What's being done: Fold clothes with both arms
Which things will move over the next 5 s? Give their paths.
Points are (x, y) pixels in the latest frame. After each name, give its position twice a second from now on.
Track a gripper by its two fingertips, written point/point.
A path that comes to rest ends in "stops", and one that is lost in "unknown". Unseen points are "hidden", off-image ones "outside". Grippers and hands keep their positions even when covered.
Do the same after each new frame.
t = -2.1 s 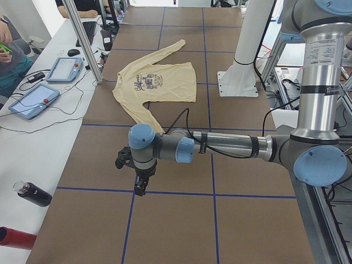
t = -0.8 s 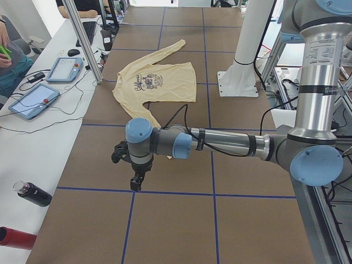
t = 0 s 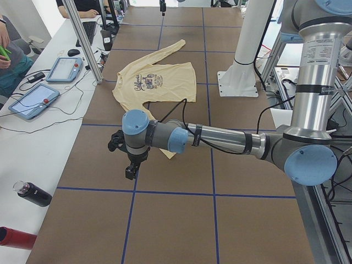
robot's left gripper: (134, 177)/(144, 160) (130, 171)/(141, 155) (132, 169)/(143, 152) stops
robot's right gripper: (164, 16)/(162, 12) (163, 27)/(161, 23) (169, 35)/(168, 33) (176, 39)/(175, 36) (180, 41)/(179, 38) (183, 42)/(182, 39) (183, 43)/(182, 40) (183, 43)/(182, 41) (183, 43)/(183, 42) (180, 37)/(180, 37) (166, 39)/(166, 39)

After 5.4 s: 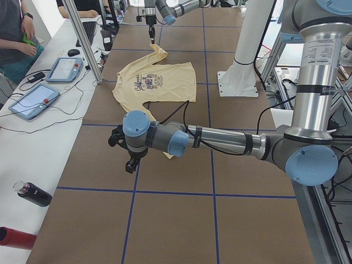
robot's left gripper: (134, 169)/(144, 152) (134, 169)/(144, 152) (134, 171)/(144, 153) (134, 174)/(144, 156) (133, 175)/(143, 158) stops
robot's right gripper: (153, 44)/(153, 44) (140, 53)/(140, 53) (133, 65)/(133, 65) (127, 73)/(127, 72) (122, 69)/(122, 69) (124, 74)/(124, 74) (134, 84)/(134, 84) (137, 89)/(137, 88) (137, 90)/(137, 86) (139, 91)/(139, 85) (142, 92)/(142, 87)

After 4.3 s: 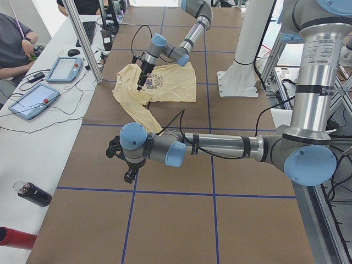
robot's right gripper: (138, 90)/(138, 85) (140, 91)/(141, 86) (143, 94)/(144, 89) (147, 96)/(147, 92) (148, 97)/(149, 93) (148, 96)/(149, 96) (147, 95)/(147, 95) (138, 91)/(138, 91) (133, 88)/(133, 88) (128, 87)/(130, 84) (126, 84)/(129, 79)

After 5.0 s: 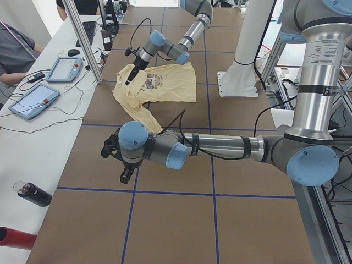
robot's left gripper: (127, 178)/(137, 159) (127, 170)/(134, 150) (134, 158)/(138, 140) (146, 151)/(147, 134) (152, 150)/(152, 134) (161, 156)/(160, 141) (165, 160)/(165, 145) (168, 160)/(167, 145) (170, 157)/(170, 145) stops
robot's right gripper: (126, 84)/(130, 79) (129, 73)/(133, 69) (139, 69)/(142, 65) (148, 62)/(151, 58) (153, 58)/(155, 54) stops

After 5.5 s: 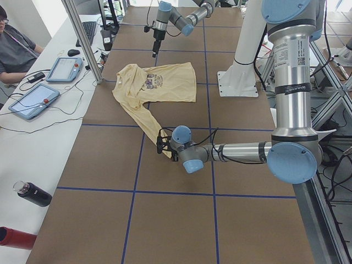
yellow long-sleeve shirt: (152, 92) (152, 92) (152, 92) (152, 91) (152, 91) (152, 89) (152, 87) (152, 85) stops
robot's left gripper: (173, 157)/(173, 147) (173, 152)/(173, 151) (173, 145)/(173, 145) (169, 128)/(169, 128) (151, 110)/(151, 110) (128, 94)/(128, 94) (121, 73)/(120, 73) (122, 58)/(122, 58) (140, 51)/(140, 51) (148, 50)/(148, 50) (145, 56)/(145, 55)
robot's right gripper: (154, 57)/(156, 54) (154, 57)/(156, 54) (154, 57)/(156, 54) (156, 53)/(159, 50) (159, 46)/(162, 43) (163, 42)/(165, 39) (165, 38)/(167, 36) (166, 37)/(168, 35) (166, 36)/(168, 33) stops

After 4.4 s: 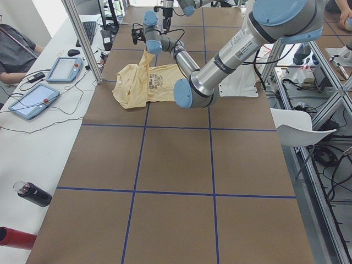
robot's left gripper: (148, 50)/(148, 50) (146, 55)/(146, 54) (145, 58)/(145, 58) (149, 60)/(149, 60) (150, 61)/(150, 60) (151, 60)/(151, 59) (151, 61)/(151, 52) (155, 65)/(155, 52) (165, 75)/(164, 62) (172, 85)/(170, 71) (182, 89)/(179, 76)
robot's right gripper: (165, 34)/(168, 32) (165, 34)/(168, 31) (165, 33)/(168, 31) (165, 32)/(167, 30) (164, 32)/(167, 30) (164, 32)/(167, 30) (164, 32)/(167, 30) (165, 32)/(168, 30) (170, 36)/(173, 34) (176, 41)/(177, 39) (178, 43)/(180, 41)

